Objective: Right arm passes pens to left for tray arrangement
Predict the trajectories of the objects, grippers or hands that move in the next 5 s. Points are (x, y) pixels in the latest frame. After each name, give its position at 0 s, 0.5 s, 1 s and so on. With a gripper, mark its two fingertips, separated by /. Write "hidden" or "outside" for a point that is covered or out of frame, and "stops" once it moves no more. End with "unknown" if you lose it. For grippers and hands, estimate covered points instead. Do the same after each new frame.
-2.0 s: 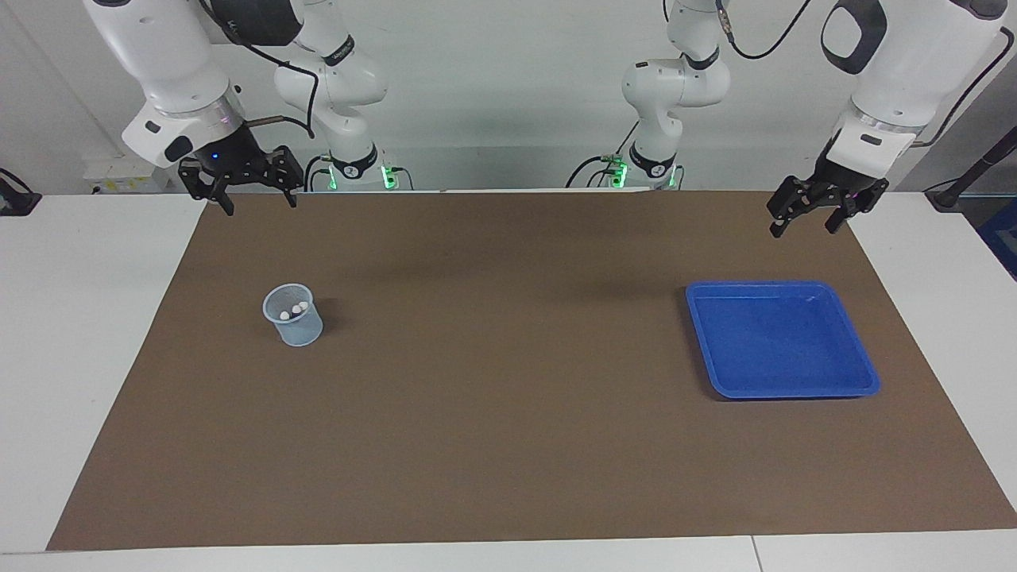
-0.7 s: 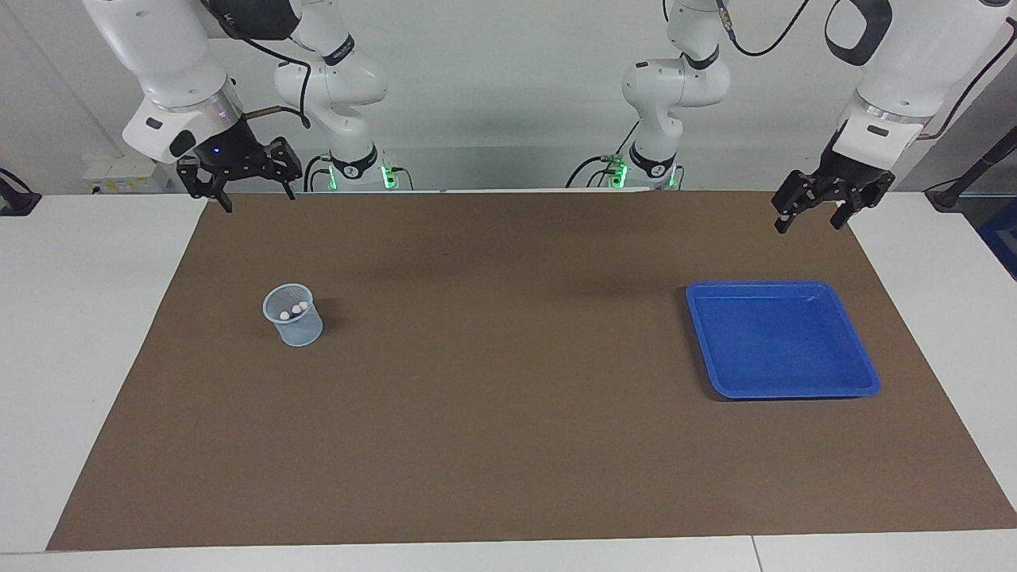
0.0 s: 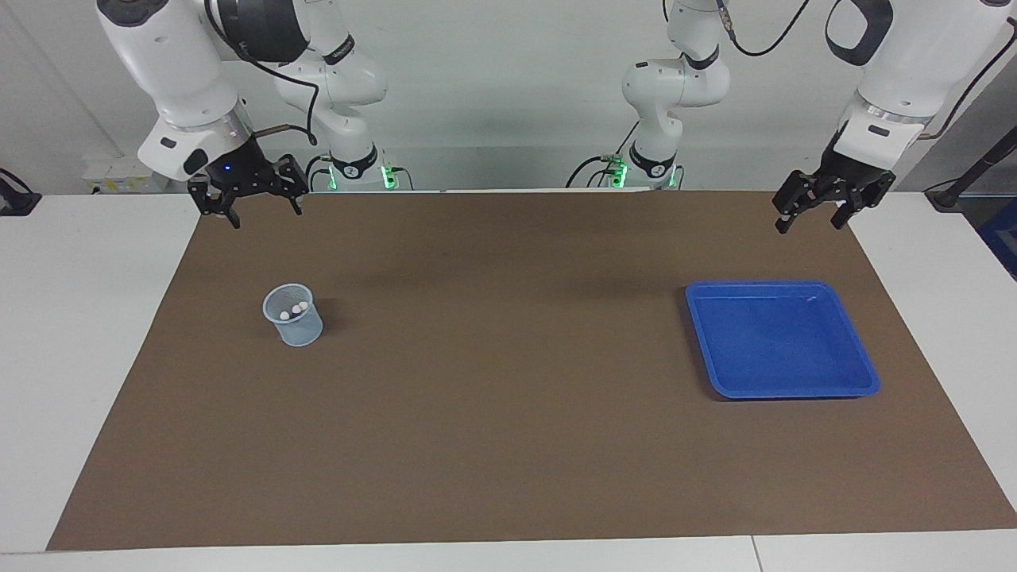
green pen: (296, 319) (296, 319) (296, 319) (296, 319) (296, 319) (296, 319) (294, 315) (291, 307) (301, 284) (383, 271) (467, 280)
robot's left gripper: (784, 229)/(836, 225) (778, 240)/(829, 235) (763, 262)/(812, 258) (740, 269)/(785, 267) (710, 270)/(746, 263) (690, 268)/(725, 263) (682, 265)/(716, 261) (661, 259)/(686, 251) (616, 258)/(634, 246) (614, 262)/(626, 245) (612, 264)/(610, 237)
robot's right gripper: (247, 242)/(303, 230) (265, 288)/(316, 276) (264, 312)/(309, 302) (273, 312)/(313, 305) (281, 312)/(310, 307) (289, 310)/(299, 309) (284, 302)/(293, 301) (275, 290)/(285, 288) (277, 264)/(288, 261) (362, 256)/(372, 252) (460, 268)/(469, 264)

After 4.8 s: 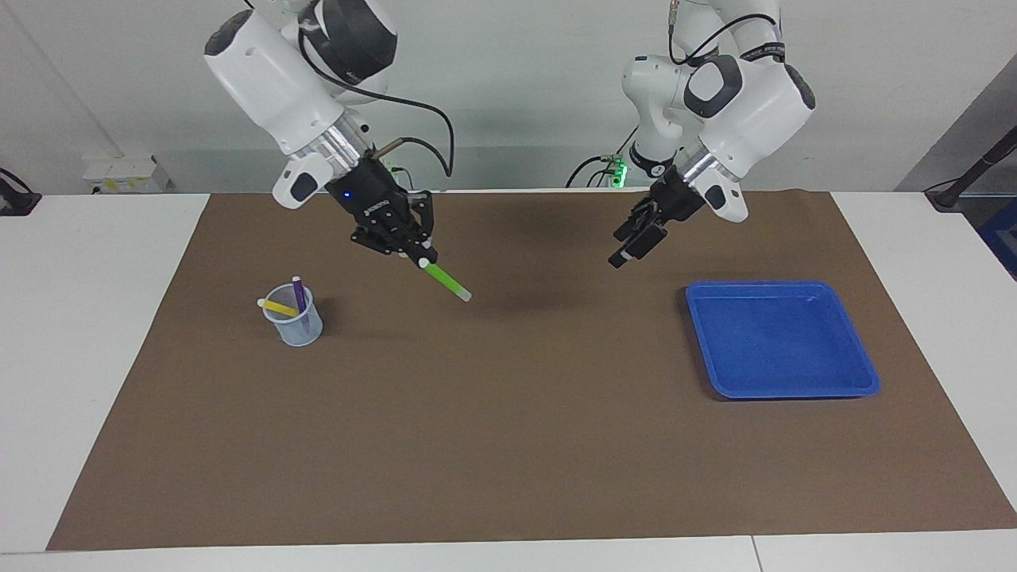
green pen: (447, 280) (504, 279) (550, 261) (550, 261) (551, 259) (551, 259) (550, 254) (547, 253) (552, 255) (589, 255) (639, 258)
robot's left gripper: (614, 264)/(618, 240) (611, 272)/(595, 241) (593, 270)/(572, 239) (582, 269)/(555, 239) (555, 261)/(529, 234) (546, 261)/(528, 242) (542, 258)/(537, 252) (540, 257)/(535, 251) (547, 260)/(543, 255) (578, 259)/(577, 254) (620, 254)/(623, 251)
robot's right gripper: (423, 264)/(432, 260) (512, 249)/(520, 245) (527, 241)/(534, 238) (527, 241)/(534, 238) (529, 240)/(537, 236) (528, 241)/(536, 238) (527, 242)/(534, 239) (523, 241)/(537, 236) (485, 248)/(527, 232) (392, 264)/(441, 248) (309, 254)/(359, 239)

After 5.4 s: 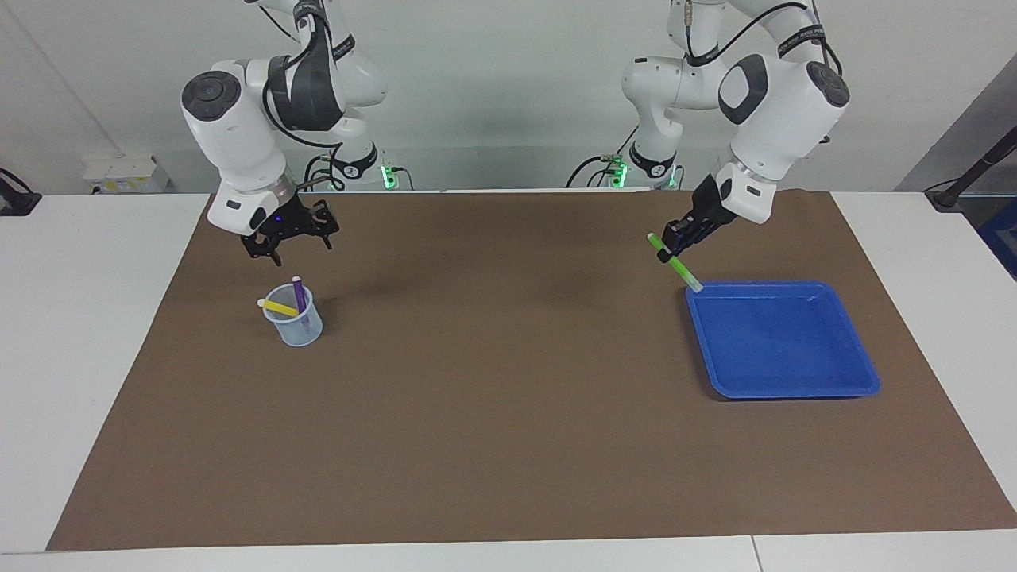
green pen: (675, 262) (715, 283) (731, 302) (743, 324) (743, 334) stops
purple pen: (302, 307) (302, 307) (302, 307) (302, 307) (302, 307) (302, 307) (302, 307) (301, 306) (297, 303) (290, 290) (323, 274)
robot's left gripper: (659, 260)/(665, 258) (702, 277)/(709, 276) (729, 300)/(736, 300) (733, 324)/(740, 323) (734, 336)/(741, 336) (732, 337)/(739, 336) (722, 338)/(750, 336) (723, 339)/(751, 336) (729, 336)/(762, 333) (740, 315)/(773, 312) (718, 305)/(741, 293)
robot's right gripper: (281, 262)/(328, 246) (274, 272)/(312, 259) (267, 276)/(301, 270) (278, 280)/(310, 277) (284, 281)/(312, 279) (288, 281)/(312, 280) (293, 284)/(306, 283) (292, 284)/(300, 283) (281, 283)/(289, 281) (272, 257)/(281, 254) (310, 238)/(319, 235)

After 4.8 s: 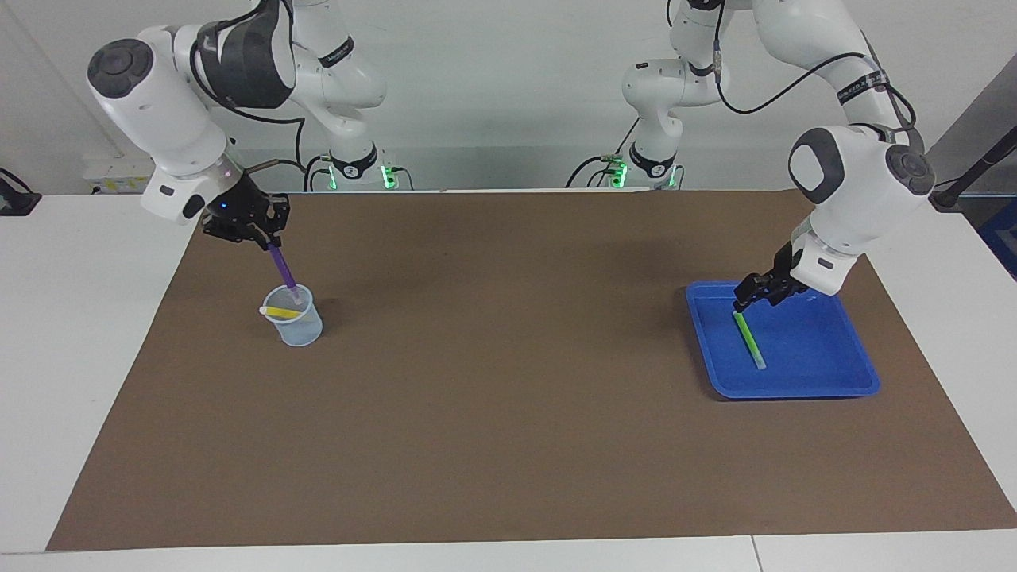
purple pen: (286, 273) (390, 276) (468, 283) (512, 287) (537, 288) (550, 273) (546, 261) (551, 255) stops
robot's left gripper: (730, 307)/(758, 298) (700, 297)/(711, 279) (672, 297)/(667, 271) (637, 297)/(621, 266) (593, 292)/(578, 258) (582, 288)/(572, 256) (602, 292)/(594, 260) (583, 297)/(574, 263) (562, 295)/(551, 260) (554, 278)/(550, 246) (555, 272)/(552, 244)
robot's right gripper: (282, 240)/(291, 237) (374, 243)/(383, 240) (452, 250)/(461, 247) (505, 258)/(513, 256) (533, 253)/(542, 250) (539, 239)/(548, 236) (529, 233)/(537, 230) (532, 227)/(541, 223) stops

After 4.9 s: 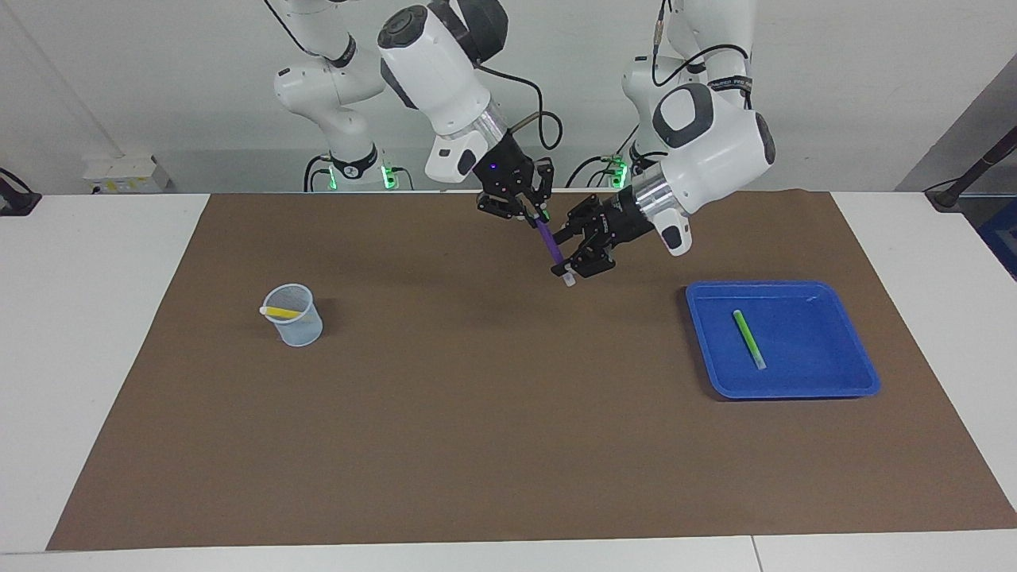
purple pen: (555, 253) (555, 253) (553, 249) (556, 249) (561, 250) (573, 247) (615, 244) (696, 256) (773, 270) (793, 294) (792, 319)
robot's left gripper: (555, 273)/(552, 244) (553, 268)/(551, 248) (550, 260)/(550, 250) (551, 258)/(551, 250) (561, 261)/(560, 253) (565, 255)/(566, 249) (609, 251)/(614, 247) (692, 263)/(699, 261) (771, 270)/(780, 270) (788, 298)/(797, 297) (785, 322)/(794, 321)
robot's right gripper: (536, 225)/(545, 220) (536, 225)/(545, 220) (535, 226)/(543, 222) (527, 230)/(544, 221) (434, 264)/(484, 244) (314, 295)/(365, 274) (247, 305)/(296, 284) (246, 309)/(281, 293) (250, 315)/(278, 303) (263, 315)/(287, 306) (270, 313)/(281, 309)

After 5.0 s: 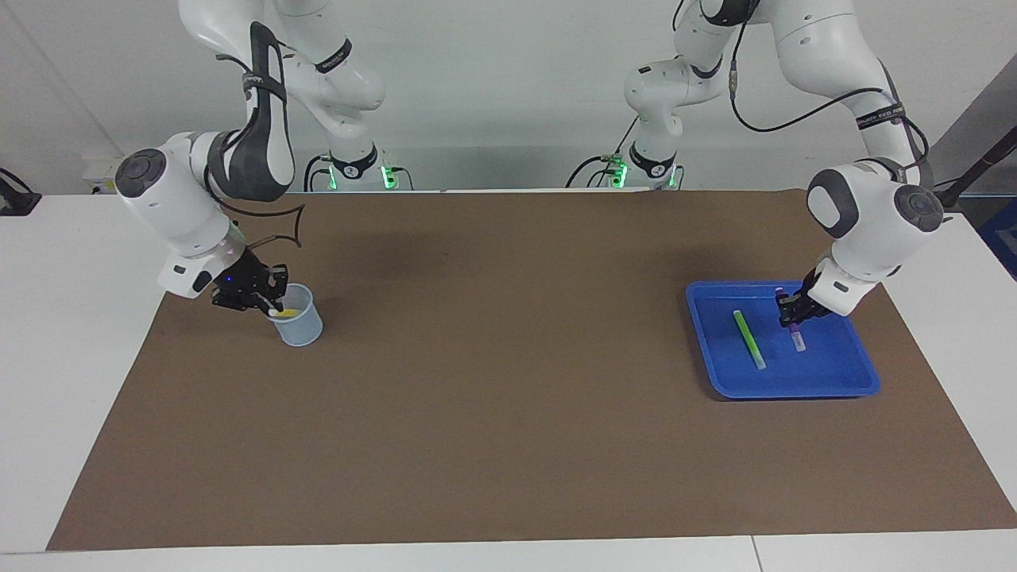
purple pen: (791, 321) (791, 332) (787, 338) stops
yellow pen: (289, 313) (291, 311) (300, 290) (313, 270) (448, 254) (499, 254) (516, 256) (533, 266) stops
robot's left gripper: (785, 324)/(793, 323) (785, 338)/(793, 337) (780, 345)/(788, 344) (772, 347)/(803, 344) (771, 342)/(803, 339) (764, 326)/(789, 316) (726, 301)/(734, 280) (688, 283)/(682, 253) (641, 292)/(623, 261) (594, 281)/(579, 251) (560, 274)/(546, 249)
robot's right gripper: (271, 313)/(280, 309) (272, 307)/(281, 304) (281, 290)/(290, 286) (339, 253)/(349, 249) (431, 244)/(441, 241) (481, 245)/(490, 243) (505, 245)/(513, 243) (521, 257)/(529, 255) stops

